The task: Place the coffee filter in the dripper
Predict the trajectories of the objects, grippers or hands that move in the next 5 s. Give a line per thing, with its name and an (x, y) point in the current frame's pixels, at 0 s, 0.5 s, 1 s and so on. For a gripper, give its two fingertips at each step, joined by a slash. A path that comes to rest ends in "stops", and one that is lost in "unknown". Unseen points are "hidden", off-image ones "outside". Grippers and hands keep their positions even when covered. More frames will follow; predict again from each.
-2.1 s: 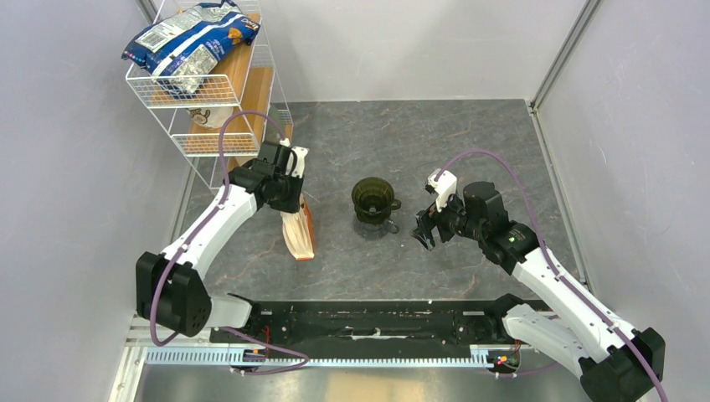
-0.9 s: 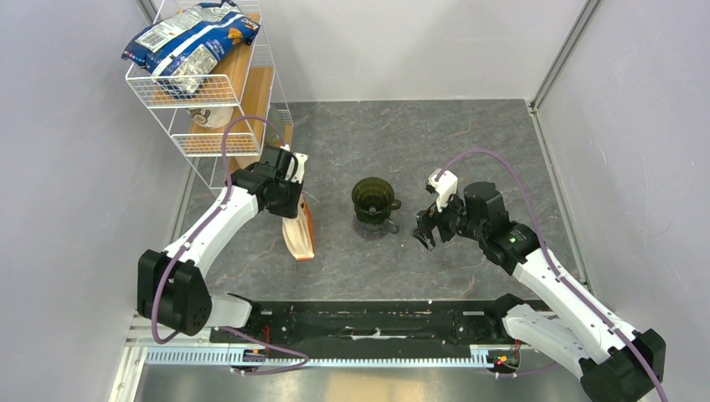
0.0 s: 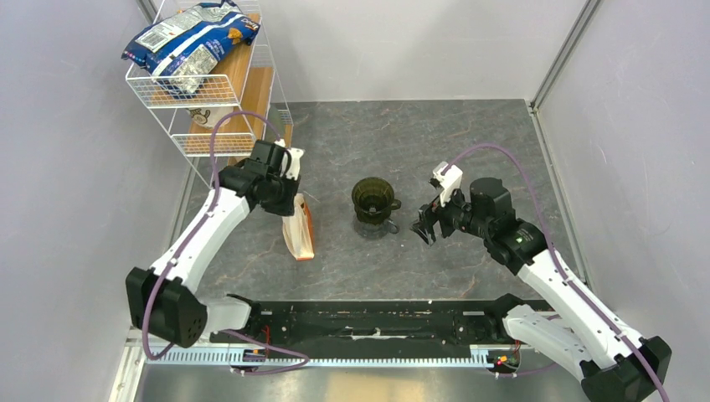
white paper coffee filter: (293, 227) (291, 222) (313, 177) (325, 153) (329, 152) (330, 153) (332, 154) (337, 151) (338, 137) (334, 113) (331, 119)
robot's left gripper: (293, 213)/(293, 213) (286, 201)/(286, 201) (304, 157)/(304, 157) (316, 133)/(316, 133) (318, 131)/(318, 131) (317, 132)/(317, 132) (317, 134)/(317, 134) (321, 140)/(321, 140) (294, 131)/(319, 127) (307, 126)/(335, 128) (304, 117)/(324, 117)
robot's right gripper: (409, 225)/(428, 205) (402, 201)/(423, 185) (374, 147)/(401, 129) (332, 159)/(361, 136) (326, 158)/(352, 136) (327, 150)/(350, 131) (334, 146)/(352, 131) (348, 139)/(348, 139) (345, 127)/(345, 127) (339, 109)/(339, 109) (341, 116)/(341, 116)

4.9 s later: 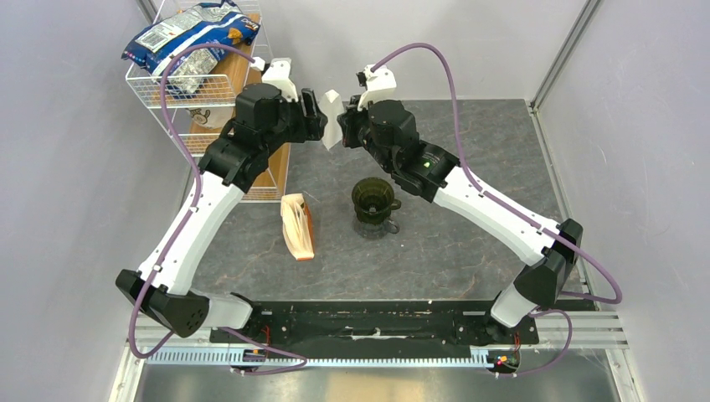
white paper coffee filter: (332, 119) (326, 120) (330, 127) (332, 133) (333, 140) (336, 144) (338, 146) (334, 147) (338, 144) (341, 146) (347, 142)
robot's left gripper: (303, 118)/(326, 118) (311, 113)/(311, 113) (321, 120)/(321, 120) (325, 124)/(325, 124) (326, 135)/(326, 135) (327, 139)/(327, 139) (329, 142)/(329, 142) (330, 140)/(330, 140) (328, 136)/(328, 136) (330, 137)/(330, 137) (328, 136)/(336, 137)
robot's right gripper: (341, 116)/(341, 116) (346, 122)/(346, 122) (344, 127)/(355, 124) (338, 125)/(358, 118) (336, 128)/(361, 115) (339, 124)/(361, 111) (350, 121)/(350, 121) (343, 135)/(368, 118) (351, 138)/(371, 127) (358, 139)/(363, 136) (357, 135)/(357, 135)

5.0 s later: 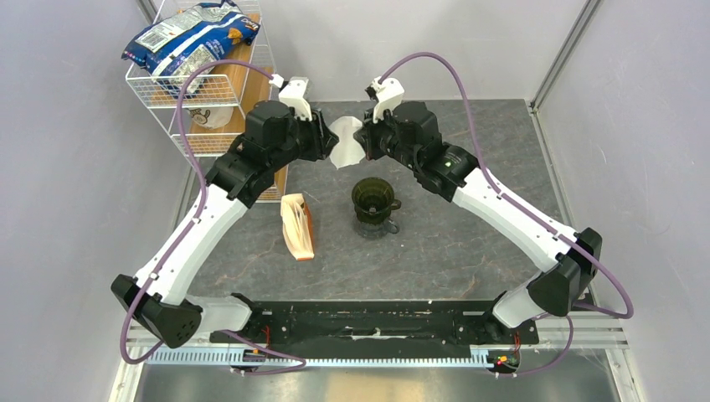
white paper coffee filter: (347, 142) (344, 148) (342, 147) (348, 148) (349, 155) (347, 157) (361, 182) (372, 189) stops
robot's left gripper: (328, 136)/(338, 138) (329, 138)/(339, 139) (334, 138)/(334, 138) (334, 141)/(338, 141) (337, 145)/(337, 145) (343, 147)/(343, 147) (358, 177)/(358, 177) (367, 182)/(367, 182) (352, 167)/(373, 172) (329, 172)/(345, 176) (329, 173)/(340, 174)
robot's right gripper: (357, 133)/(357, 133) (353, 140)/(353, 140) (354, 141)/(364, 136) (361, 146)/(361, 146) (364, 152)/(364, 151) (365, 159)/(390, 139) (400, 167)/(427, 148) (408, 170)/(435, 156) (401, 177)/(422, 162) (390, 178)/(398, 171) (366, 193)/(369, 190)

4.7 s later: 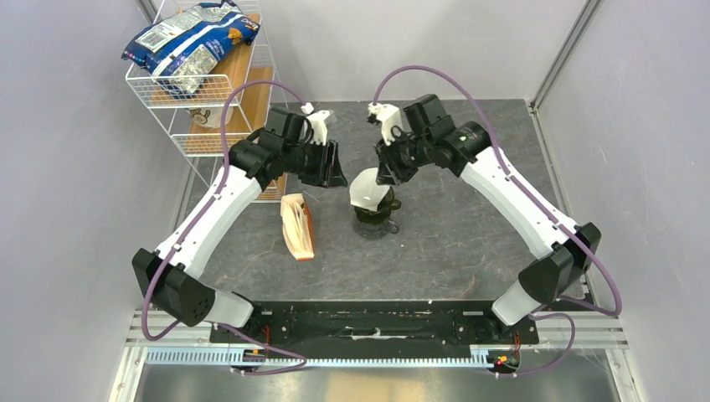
robot's left gripper: (334, 181)/(346, 183) (322, 169)/(333, 170) (317, 166)/(329, 167) (315, 166)/(327, 166) (313, 163)/(325, 163) (312, 163)/(324, 162) (313, 162)/(325, 162) (318, 165)/(331, 166) (334, 174)/(346, 175) (354, 186)/(364, 188) (364, 187)/(367, 187)
robot's right gripper: (378, 181)/(381, 178) (369, 198)/(372, 194) (374, 205)/(378, 199) (374, 205)/(378, 199) (372, 208)/(376, 201) (372, 206)/(375, 200) (367, 197)/(371, 191) (369, 194)/(374, 184) (391, 172)/(400, 163) (385, 179)/(395, 169) (386, 179)/(395, 169)

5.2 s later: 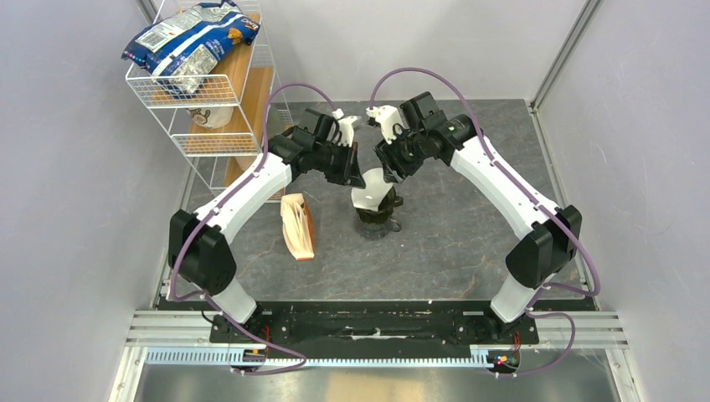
white paper coffee filter: (372, 189) (369, 180) (370, 182) (371, 181) (373, 179) (364, 174) (363, 162) (367, 158) (368, 157) (365, 165) (367, 180)
robot's left gripper: (365, 186)/(365, 186) (362, 177)/(362, 177) (360, 179)/(360, 179) (361, 179)/(361, 179) (357, 171)/(367, 179) (359, 163)/(359, 163) (356, 154)/(356, 154) (356, 151)/(356, 151) (357, 152)/(357, 152) (359, 156)/(359, 156) (364, 174)/(364, 174)
robot's right gripper: (386, 179)/(396, 169) (384, 174)/(390, 168) (385, 171)/(385, 171) (382, 171)/(382, 171) (380, 169)/(380, 169) (372, 170)/(385, 161) (373, 161)/(390, 156) (382, 159)/(391, 155) (384, 159)/(393, 155) (375, 165)/(391, 155) (375, 167)/(395, 154)

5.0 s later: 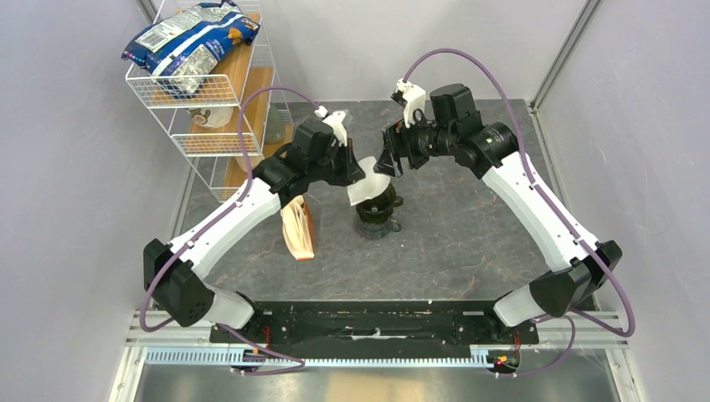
white paper coffee filter: (367, 181) (379, 190) (373, 191) stops
robot's left gripper: (364, 175)/(364, 175) (367, 186)/(374, 187) (344, 177)/(365, 181) (341, 183)/(359, 186) (343, 186)/(360, 188) (343, 191)/(360, 194) (345, 191)/(361, 194) (346, 191)/(361, 194) (347, 191)/(362, 194) (348, 190)/(363, 194) (348, 185)/(365, 188)
robot's right gripper: (376, 168)/(395, 154) (391, 174)/(411, 162) (392, 190)/(412, 178) (388, 190)/(410, 180) (386, 193)/(407, 183) (390, 199)/(411, 189) (389, 198)/(410, 186) (388, 197)/(409, 185) (388, 198)/(409, 186) (385, 197)/(405, 184) (381, 195)/(401, 181)

